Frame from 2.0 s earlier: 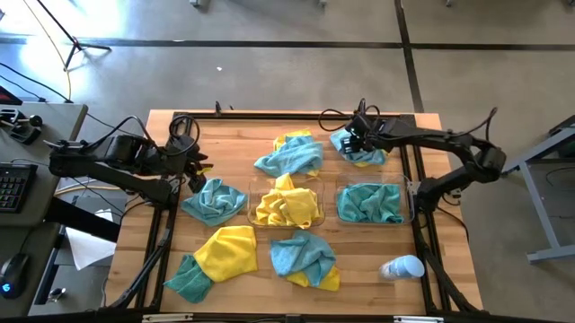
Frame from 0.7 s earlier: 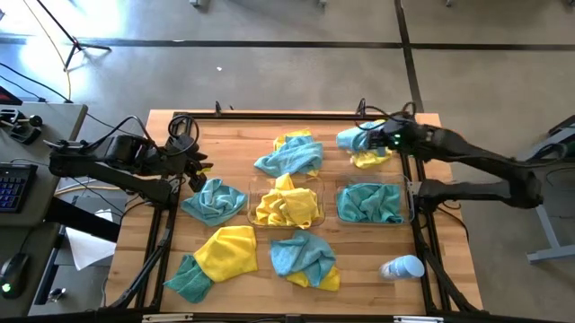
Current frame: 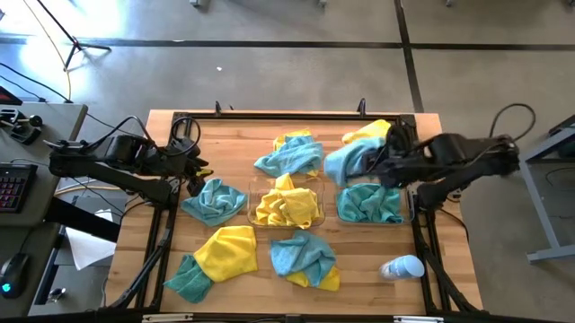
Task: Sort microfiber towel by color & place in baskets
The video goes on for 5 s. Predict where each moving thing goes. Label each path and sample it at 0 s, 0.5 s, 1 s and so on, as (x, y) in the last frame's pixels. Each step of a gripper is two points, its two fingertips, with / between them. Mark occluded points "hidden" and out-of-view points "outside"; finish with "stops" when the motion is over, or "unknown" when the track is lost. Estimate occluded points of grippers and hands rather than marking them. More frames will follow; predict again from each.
light blue towel: (351, 161) (353, 194) (356, 199) (358, 196) stops
robot's right gripper: (373, 150)/(373, 150) (370, 184)/(370, 184) (398, 199)/(398, 199) (391, 170)/(391, 170) (366, 194)/(366, 194) (356, 201)/(356, 201) (352, 207)/(352, 207) (350, 202)/(357, 203) (358, 194)/(365, 196) (354, 189)/(355, 190) (352, 184)/(352, 184)

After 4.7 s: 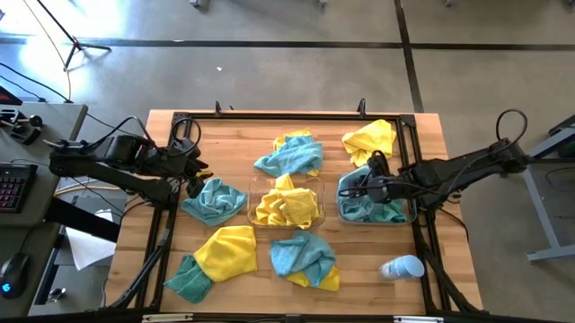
yellow towel: (227, 252) (227, 252) (227, 252) (228, 252) (233, 249) (246, 239) (260, 215) (271, 189) (272, 193) stops
robot's left gripper: (209, 167)/(213, 174) (213, 184)/(218, 191) (215, 216)/(221, 221) (220, 241)/(227, 246) (219, 250)/(220, 250) (226, 232)/(226, 232) (259, 183)/(259, 183) (262, 158)/(262, 158) (254, 201)/(254, 201) (261, 196)/(261, 196) (266, 202)/(266, 202)
robot's right gripper: (350, 184)/(351, 184) (358, 191)/(358, 191) (362, 199)/(362, 199) (363, 205)/(363, 205) (363, 209)/(363, 209) (362, 206)/(362, 206) (361, 205)/(361, 205) (360, 205)/(360, 205) (360, 205)/(360, 205) (358, 206)/(358, 206) (355, 207)/(355, 207)

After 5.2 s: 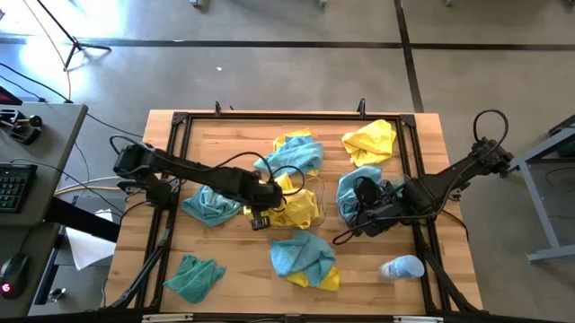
robot's left gripper: (266, 204)/(266, 204) (264, 210)/(264, 210) (269, 209)/(270, 213) (268, 200)/(268, 207) (261, 190)/(262, 197) (245, 192)/(247, 201) (242, 219)/(244, 228) (222, 232)/(222, 241) (207, 230)/(207, 238) stops
robot's right gripper: (353, 207)/(353, 207) (350, 207)/(350, 207) (350, 206)/(350, 206) (351, 205)/(351, 205) (349, 201)/(349, 201) (343, 208)/(343, 208) (332, 240)/(332, 240) (310, 255)/(310, 255) (303, 256)/(307, 255) (298, 259)/(308, 256) (304, 260)/(305, 260)

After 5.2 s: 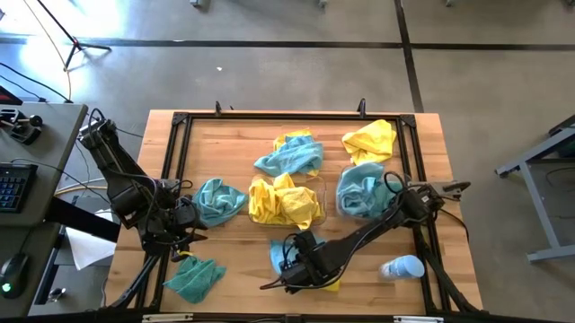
light blue towel: (303, 257) (302, 257) (299, 256) (299, 256) (295, 253) (291, 249) (315, 215) (339, 182) (357, 168) (367, 190) (383, 205)
robot's left gripper: (208, 230)/(207, 237) (208, 230)/(207, 238) (207, 230)/(207, 238) (207, 230)/(207, 238) (207, 230)/(207, 238) (207, 230)/(207, 238) (207, 229)/(207, 237) (211, 222)/(211, 229) (214, 216)/(215, 223) stops
robot's right gripper: (305, 259)/(305, 259) (291, 261)/(296, 260) (286, 269)/(293, 266) (290, 267)/(292, 267) (287, 264)/(288, 264) (292, 244)/(292, 244) (313, 211)/(313, 211) (352, 155)/(352, 155) (371, 154)/(371, 154) (401, 185)/(401, 185) (440, 231)/(440, 231)

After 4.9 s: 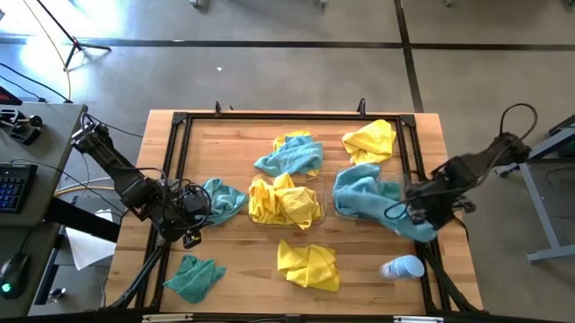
light blue towel: (385, 206) (379, 201) (373, 197) (370, 197) (370, 196) (367, 192) (367, 196) (367, 203) (367, 206) stops
robot's right gripper: (437, 229)/(437, 229) (406, 186)/(406, 186) (405, 198)/(405, 198) (385, 207)/(385, 207) (381, 206)/(381, 206) (379, 196)/(379, 196) (368, 211)/(368, 211) (372, 223)/(372, 223) (374, 222)/(374, 222) (378, 210)/(383, 209) (372, 202)/(379, 200)

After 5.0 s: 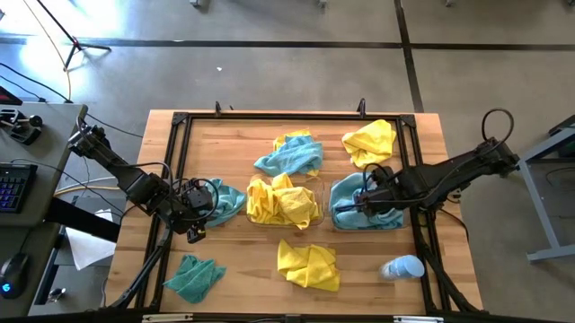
light blue towel: (214, 202) (214, 202) (214, 202) (214, 202) (214, 203) (216, 196) (222, 178) (249, 168) (286, 172) (296, 174) (299, 177)
robot's left gripper: (215, 210)/(216, 217) (216, 209)/(217, 217) (221, 189)/(225, 195) (219, 182)/(224, 187) (214, 194)/(218, 199) (209, 209)/(214, 212) (201, 188)/(201, 188) (236, 166)/(236, 166) (277, 166)/(277, 166) (287, 162)/(287, 162) (289, 155)/(291, 159)
robot's right gripper: (372, 202)/(379, 200) (365, 199)/(366, 199) (357, 189)/(357, 189) (349, 167)/(349, 167) (345, 169)/(345, 169) (345, 169)/(345, 169) (338, 162)/(338, 161) (316, 160)/(317, 155) (288, 173)/(288, 160) (287, 173)/(288, 163) (291, 170)/(291, 169)

